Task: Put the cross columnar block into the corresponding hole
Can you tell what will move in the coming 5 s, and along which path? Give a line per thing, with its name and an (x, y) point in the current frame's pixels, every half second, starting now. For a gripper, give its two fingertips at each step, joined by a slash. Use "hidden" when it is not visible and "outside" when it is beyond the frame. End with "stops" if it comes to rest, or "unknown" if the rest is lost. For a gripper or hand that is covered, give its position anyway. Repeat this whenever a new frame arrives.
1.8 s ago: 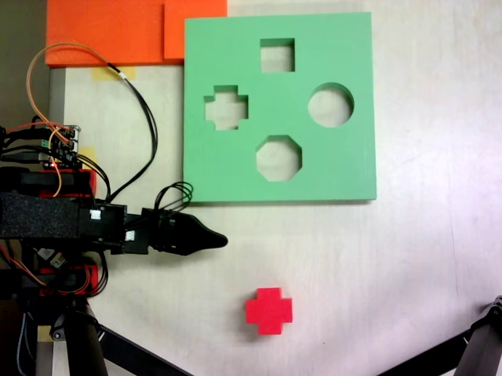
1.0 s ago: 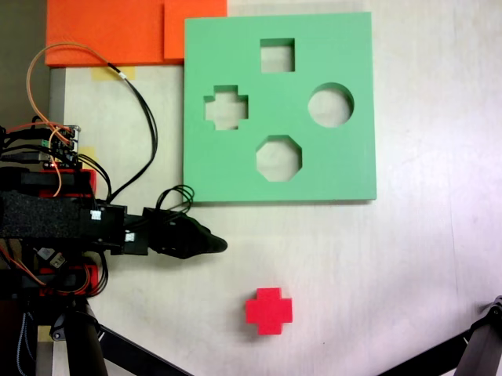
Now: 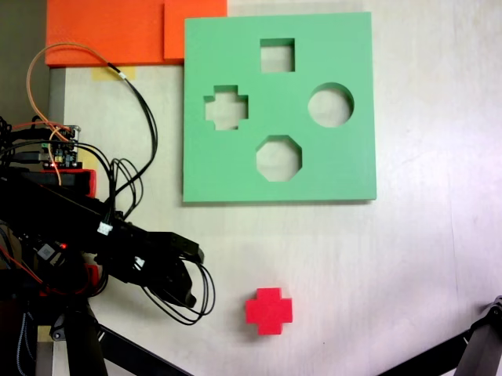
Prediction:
red cross-shaped block: (269, 311) (269, 311) (269, 311) (269, 311) (270, 310) (271, 306) (269, 292) (266, 261) (258, 212) (236, 147) (222, 103)
black robot gripper: (193, 304)/(201, 262) (225, 322)/(233, 273) (258, 340)/(265, 283) (262, 345)/(270, 285) (261, 339)/(267, 284) (268, 336)/(271, 283) (266, 321)/(270, 268) (256, 287)/(262, 236) (242, 236)/(252, 186) (223, 169)/(231, 120) (210, 124)/(215, 76)

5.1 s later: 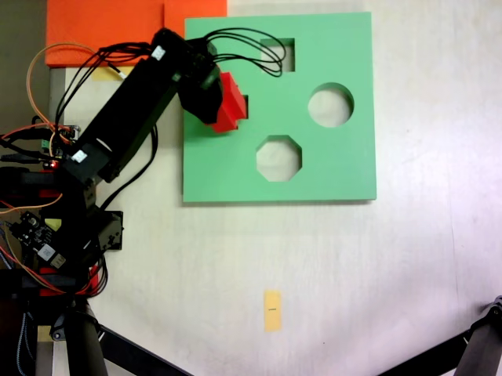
red cross-shaped block: (224, 101) (223, 101) (224, 100) (224, 99) (225, 97) (224, 98) (223, 102) (221, 104) (218, 104) (215, 104) (213, 101)

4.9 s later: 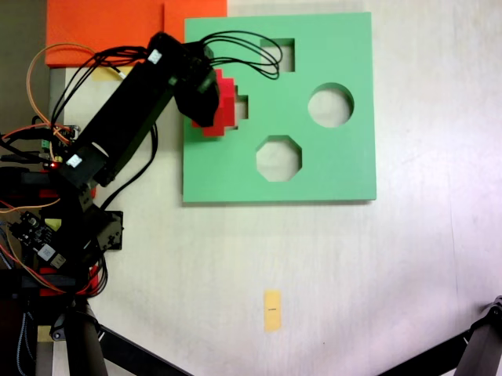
red cross-shaped block: (212, 103) (219, 93) (223, 90) (224, 92) (220, 96) (222, 96) (220, 97) (218, 96) (220, 96) (222, 99) (223, 100)
black robot gripper: (207, 125)/(210, 78) (215, 115)/(217, 68) (218, 112)/(219, 65) (216, 113)/(217, 66) (204, 118)/(210, 70) (209, 118)/(213, 70) (206, 120)/(211, 71) (201, 119)/(207, 70) (201, 118)/(206, 70) (205, 121)/(213, 70) (222, 138)/(226, 105)

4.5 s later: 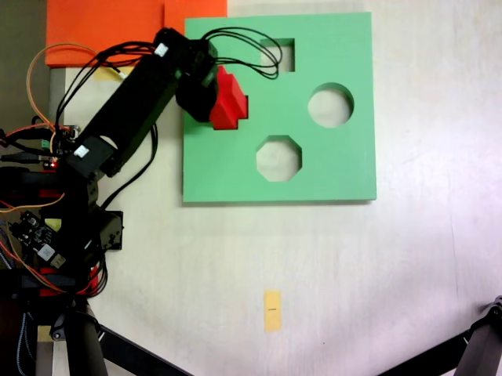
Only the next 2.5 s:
black robot gripper: (205, 121)/(213, 70) (222, 138)/(226, 105) (240, 155)/(240, 139) (257, 172)/(253, 173) (238, 217)/(234, 217) (230, 219)/(227, 219)

